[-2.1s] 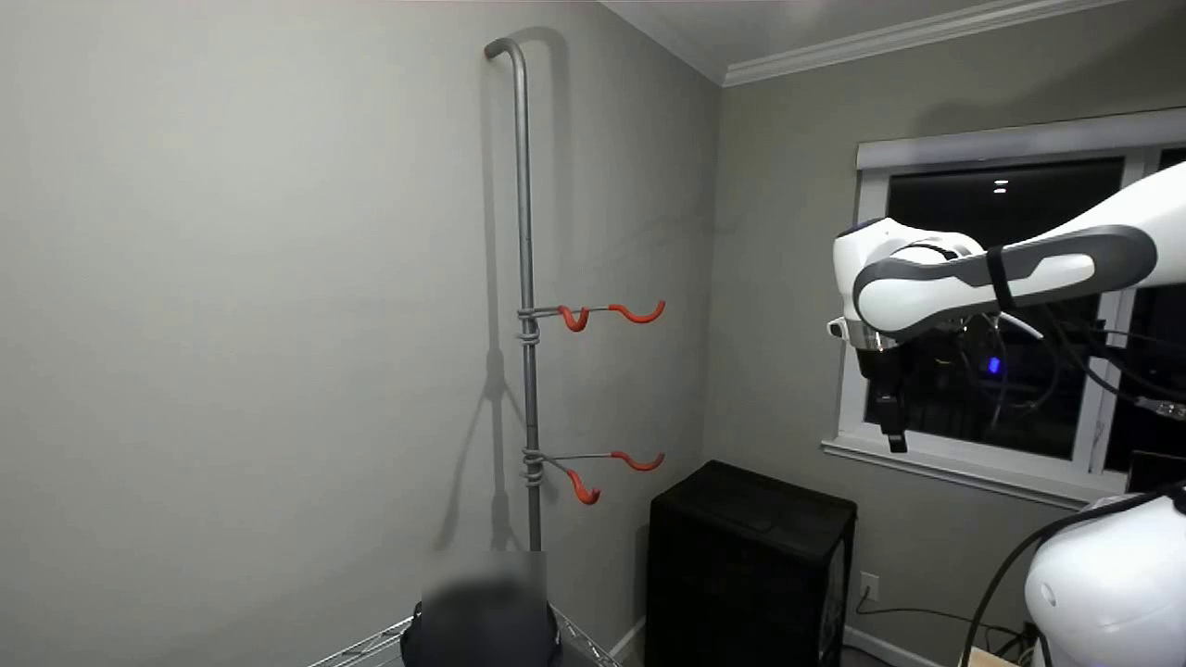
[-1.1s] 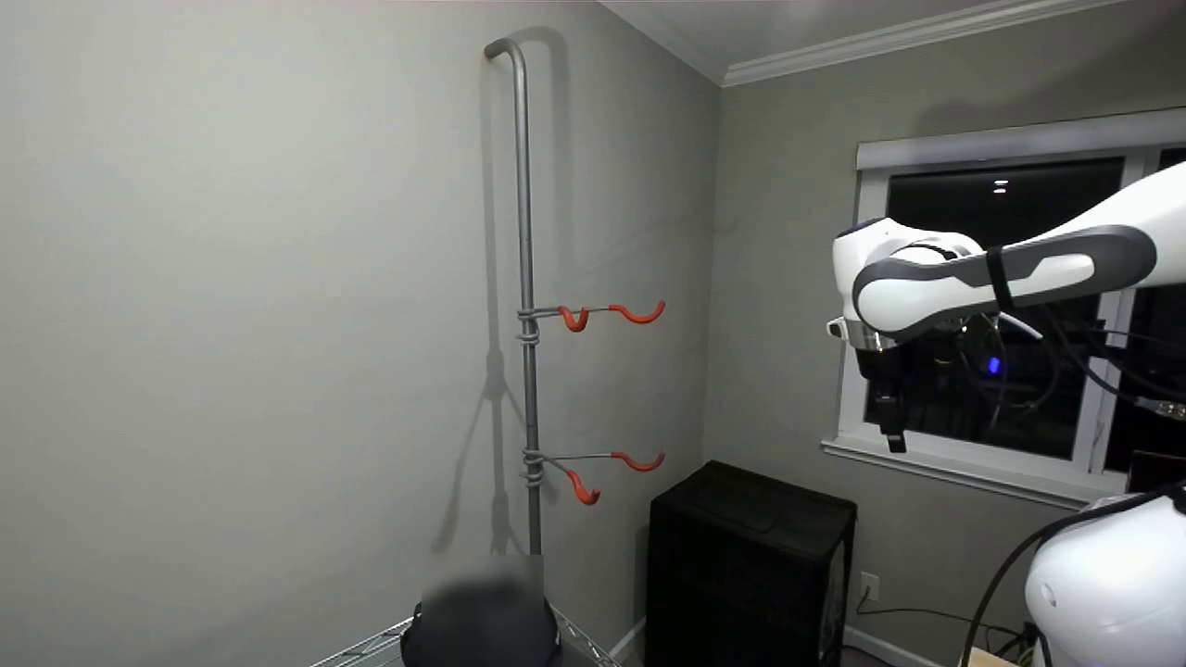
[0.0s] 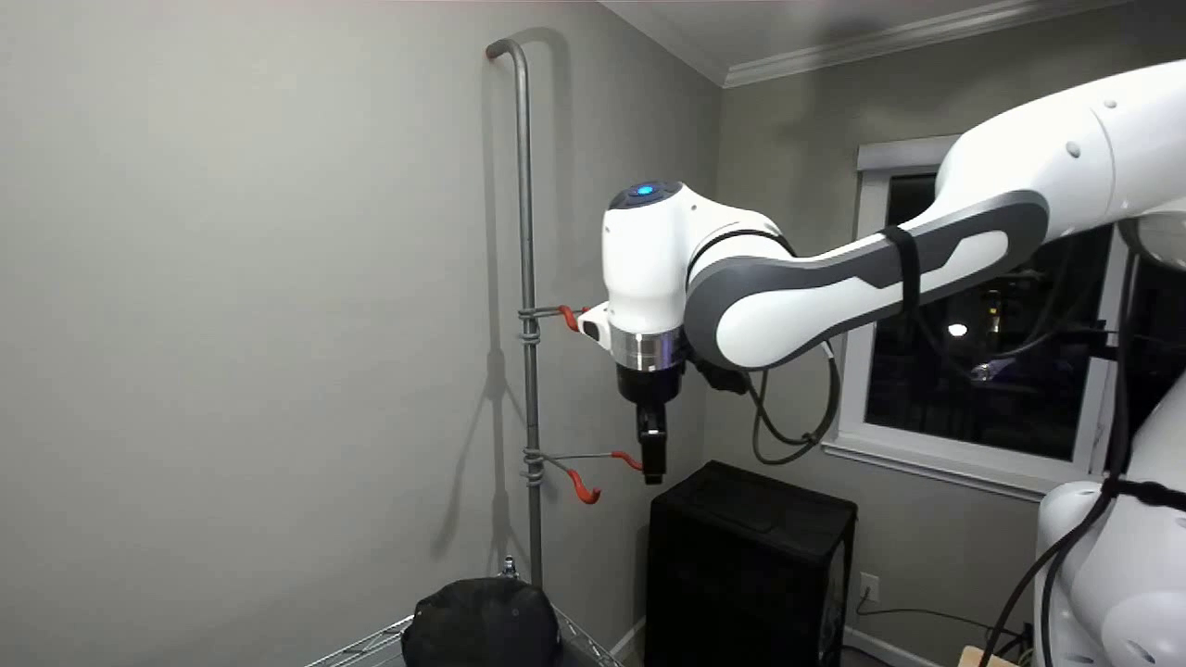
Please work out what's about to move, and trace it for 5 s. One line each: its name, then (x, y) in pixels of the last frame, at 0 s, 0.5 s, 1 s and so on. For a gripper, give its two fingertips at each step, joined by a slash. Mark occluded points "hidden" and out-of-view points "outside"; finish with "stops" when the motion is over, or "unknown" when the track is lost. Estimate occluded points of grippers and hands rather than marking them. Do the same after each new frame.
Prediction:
gripper: (651, 428)/(654, 477) (534, 474)/(526, 525) (505, 502)/(500, 553) (475, 525)/(467, 577) (460, 597)/(449, 655) (454, 636)/outside (456, 649)/(455, 654) (485, 600)/(485, 603) (509, 516)/(509, 519) (503, 550)/(499, 579) (483, 600)/(478, 652)

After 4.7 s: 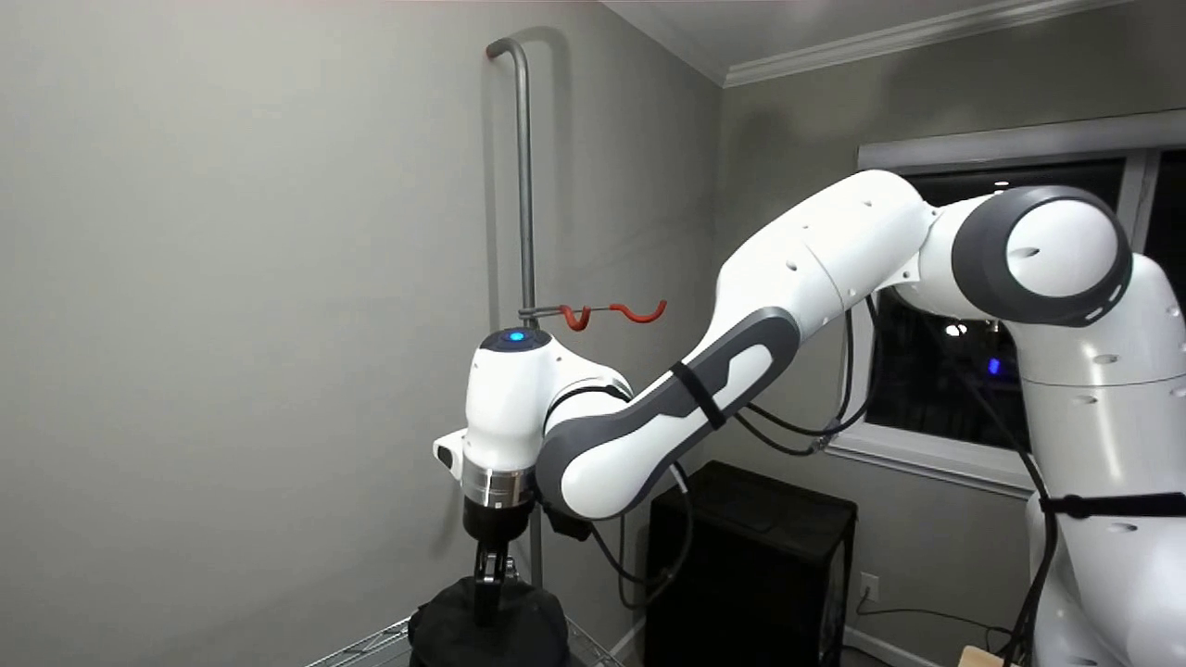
gripper: (490, 575)/(484, 618) (483, 617)/(481, 657) (479, 633)/(479, 642) (475, 616)/(475, 619) (484, 530)/(484, 537) (501, 547)/(499, 580) (501, 554)/(499, 586) (499, 570)/(499, 574) (492, 578)/(492, 579) (483, 588)/(480, 612) (476, 624)/(473, 650)

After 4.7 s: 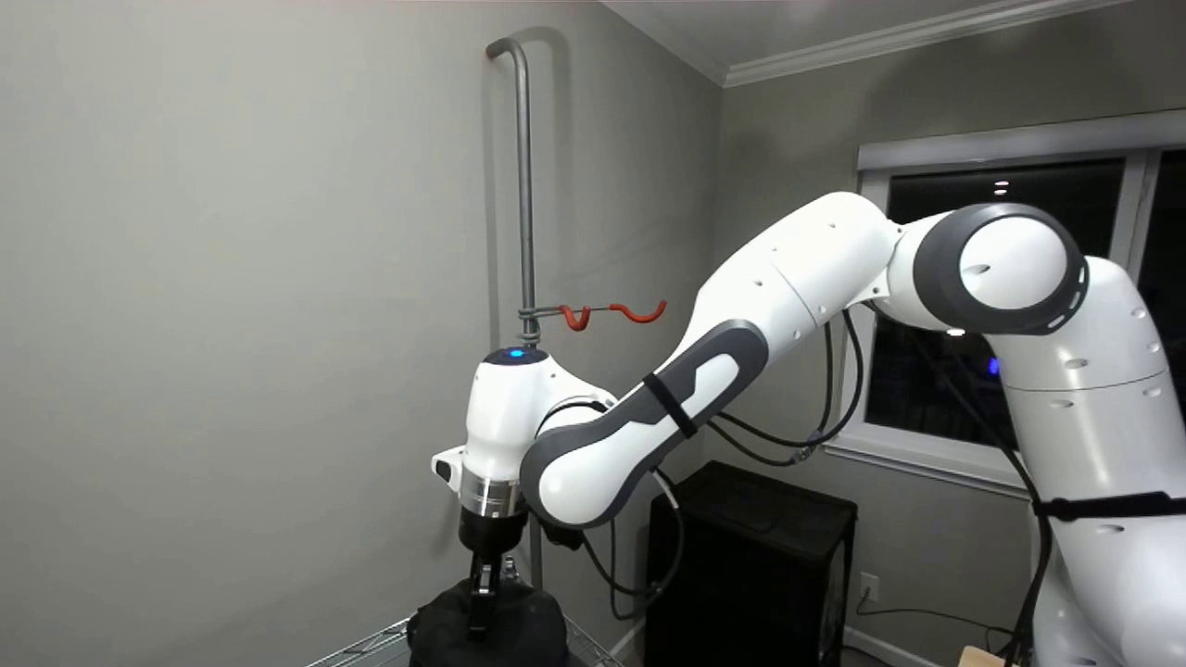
dark gray baseball cap: (491, 628) (489, 633) (486, 631) (484, 621) (487, 627) (487, 628) (487, 628) (487, 628) (487, 628) (487, 621) (516, 600)
gripper: (481, 596)/(476, 632) (472, 641)/(470, 654) (466, 641)/(466, 643) (455, 562)/(455, 563) (465, 537)/(464, 542) (481, 565)/(476, 596) (479, 579)/(470, 633) (471, 607)/(466, 638) (472, 621)/(472, 625) (469, 601)/(469, 602) (484, 541)/(483, 542)

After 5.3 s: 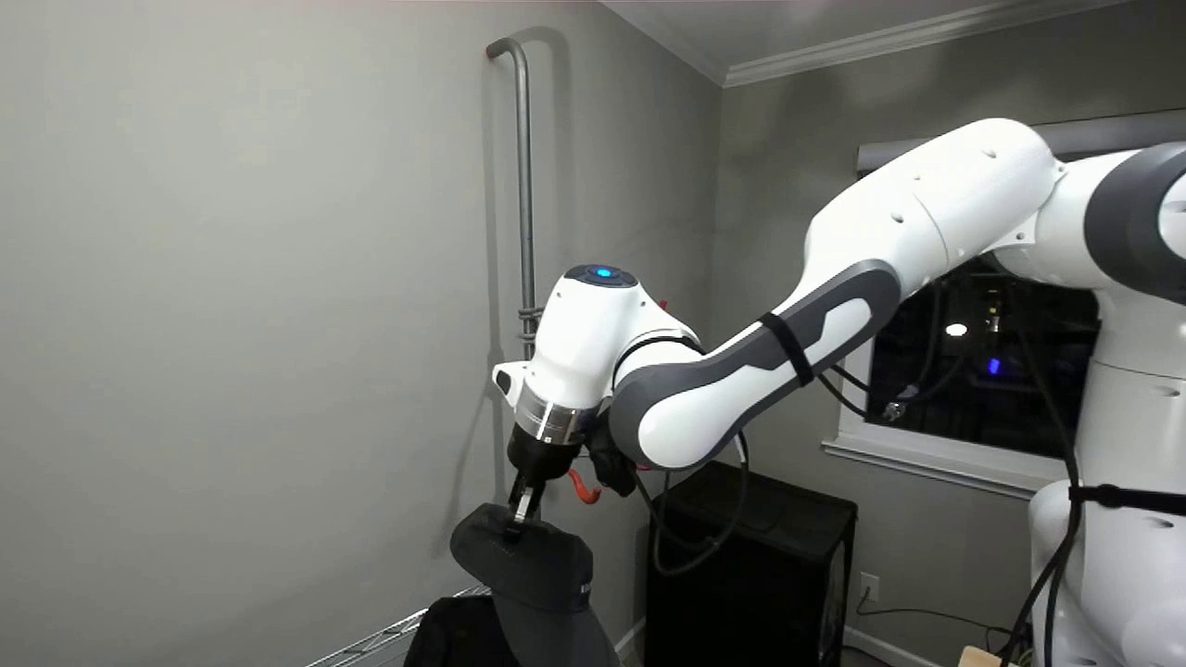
dark gray baseball cap: (536, 585) (608, 547) (679, 498) (699, 496) (685, 536) (693, 517) (708, 445) (701, 441) (694, 456) (689, 473) (681, 476)
gripper: (509, 533)/(509, 534) (593, 487)/(593, 488) (666, 445)/(665, 446) (686, 450)/(685, 451) (672, 505)/(671, 506) (676, 494)/(676, 494) (707, 407)/(706, 407) (699, 410)/(699, 410) (655, 436)/(655, 436) (675, 447)/(674, 447) (676, 445)/(676, 445)

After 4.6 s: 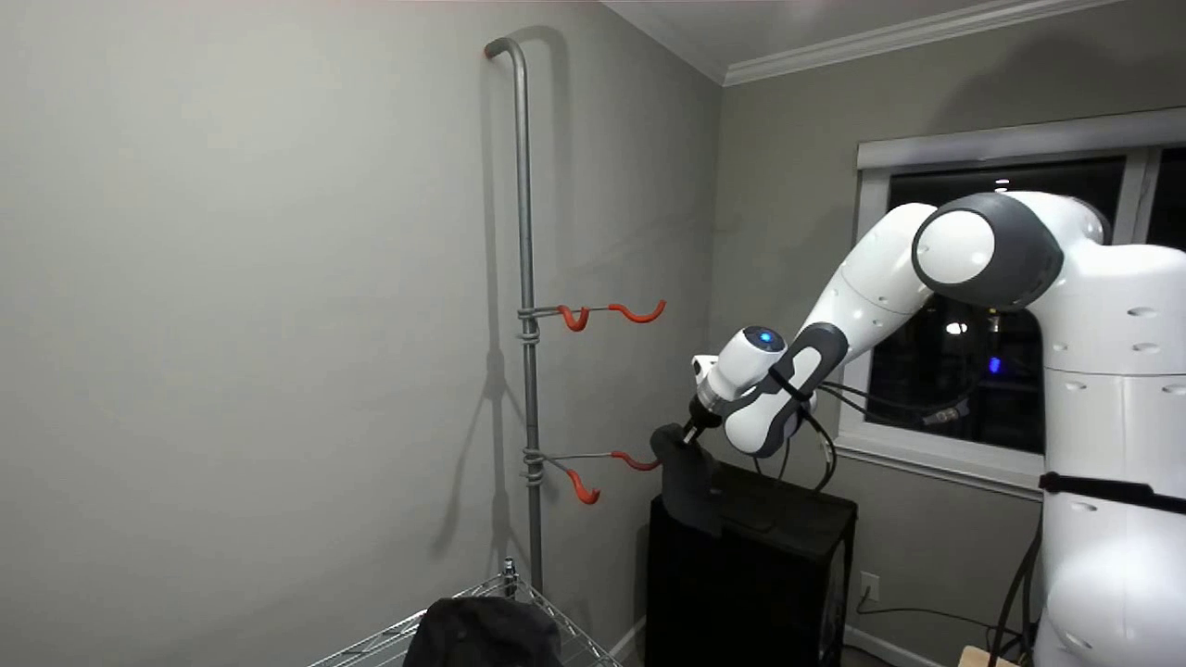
dark gray baseball cap: (688, 476) (679, 476) (672, 482) (666, 488) (660, 495) (659, 503) stops
gripper: (680, 446)/(680, 446) (674, 445)/(673, 446) (673, 438)/(667, 449) (678, 423)/(662, 446) (666, 417)/(645, 444) (627, 419)/(605, 453) (593, 448)/(566, 493) (572, 485)/(541, 529) (545, 526)/(517, 571) (534, 567)/(507, 617) (523, 587)/(498, 638)

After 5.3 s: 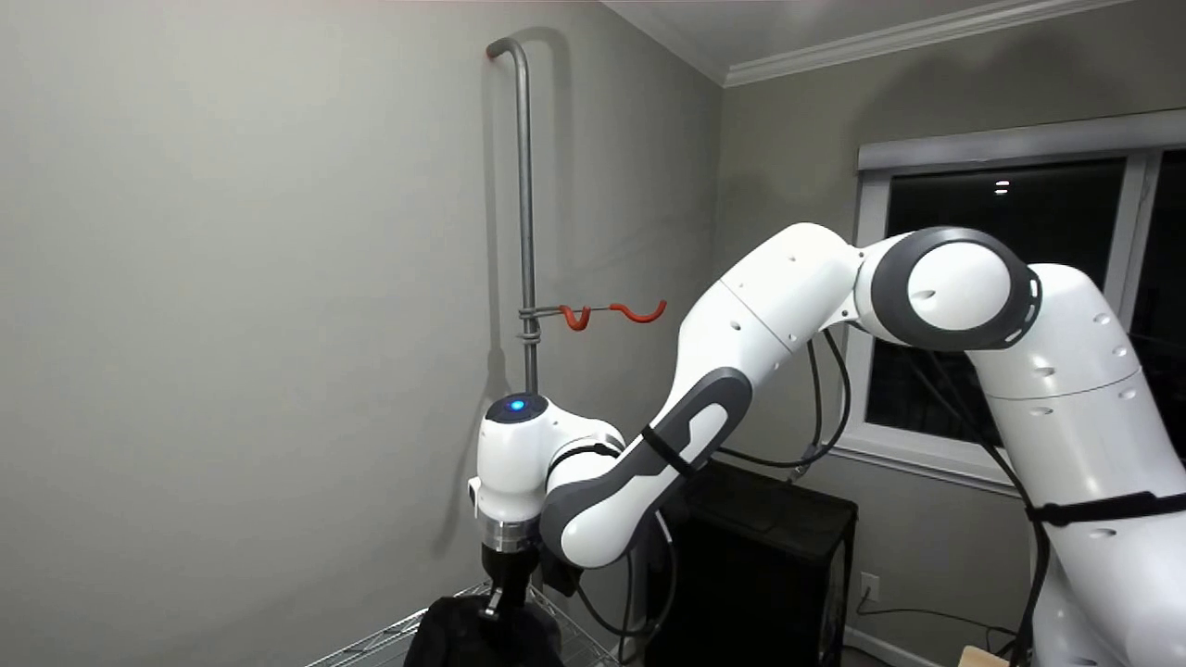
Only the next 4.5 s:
black baseball cap with lettering: (484, 641) (484, 641) (496, 628) (511, 596) (530, 526) (549, 457) (625, 424) (692, 413) (702, 387) (687, 335)
gripper: (517, 602)/(499, 642) (509, 620)/(502, 633) (513, 614)/(512, 615) (516, 536)/(515, 537) (514, 475)/(514, 476) (554, 400)/(553, 401) (629, 375)/(628, 376) (699, 369)/(699, 370) (713, 346)/(712, 347) (698, 299)/(698, 299)

